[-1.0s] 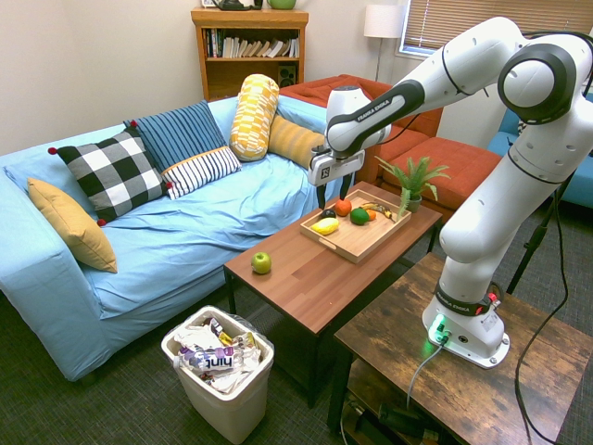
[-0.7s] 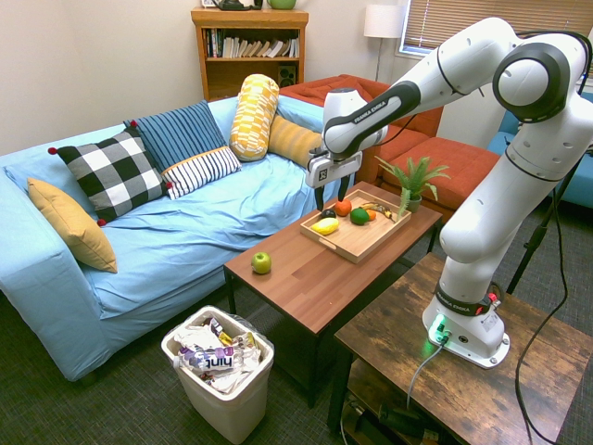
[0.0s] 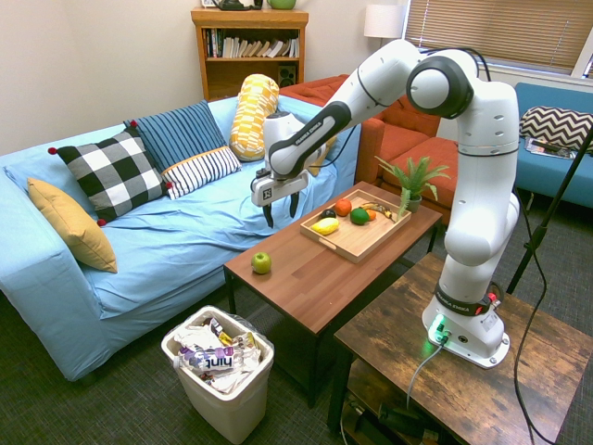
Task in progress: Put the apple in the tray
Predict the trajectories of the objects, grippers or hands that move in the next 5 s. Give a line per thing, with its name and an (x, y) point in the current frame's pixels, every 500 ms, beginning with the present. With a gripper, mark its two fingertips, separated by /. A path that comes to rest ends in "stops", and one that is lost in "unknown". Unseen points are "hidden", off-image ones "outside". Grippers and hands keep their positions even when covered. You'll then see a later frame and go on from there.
green apple: (261, 263) (261, 263) (261, 263) (261, 263) (260, 264) (259, 264) (259, 259) (269, 234) (309, 213) (344, 212) (356, 224)
robot gripper: (271, 227)/(292, 218) (252, 244)/(274, 234) (247, 259)/(270, 248) (246, 265)/(267, 254) (247, 269)/(269, 258) (249, 273)/(269, 261) (251, 267)/(268, 257) (261, 241)/(279, 234) (299, 218)/(319, 213) (334, 216)/(354, 212) (347, 228)/(366, 225)

